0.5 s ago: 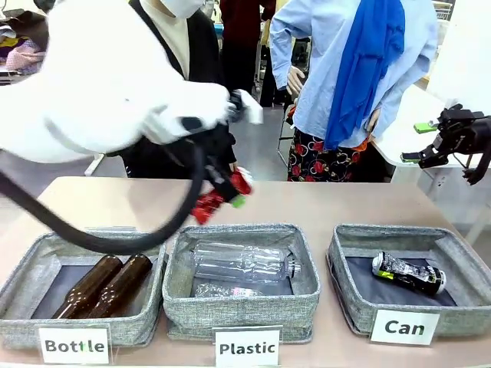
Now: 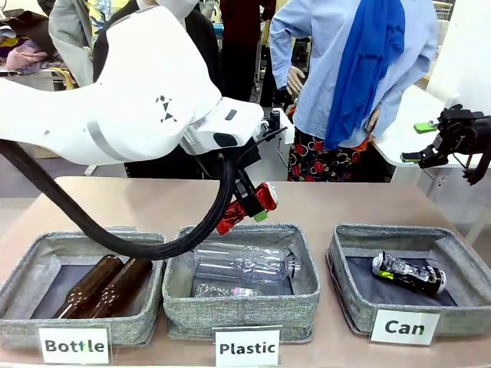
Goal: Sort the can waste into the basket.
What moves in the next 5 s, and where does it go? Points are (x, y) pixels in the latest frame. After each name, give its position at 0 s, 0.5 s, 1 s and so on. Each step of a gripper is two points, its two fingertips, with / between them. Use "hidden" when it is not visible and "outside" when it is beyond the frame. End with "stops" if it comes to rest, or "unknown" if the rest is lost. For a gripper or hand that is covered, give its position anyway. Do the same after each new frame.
crushed red can: (245, 208) (315, 207) (385, 205) (433, 217) (435, 212) (430, 255) (427, 291) stops
crushed black can: (409, 273) (409, 273) (409, 273) (409, 273) (409, 273) (408, 266) (407, 261) stops
robot's left gripper: (262, 219)/(256, 204) (291, 215)/(285, 199) (402, 221)/(398, 202) (454, 234)/(447, 214) (456, 232)/(445, 202) (457, 234)/(444, 199) (451, 227)/(436, 190) (364, 196)/(348, 172) (235, 161)/(223, 168) (123, 195)/(120, 224) (90, 195)/(93, 227)
robot's right gripper: (402, 158)/(415, 129) (418, 176)/(427, 147) outside outside outside outside outside (469, 199)/(481, 171) (380, 178)/(390, 144) (361, 198)/(367, 162) (373, 204)/(376, 167)

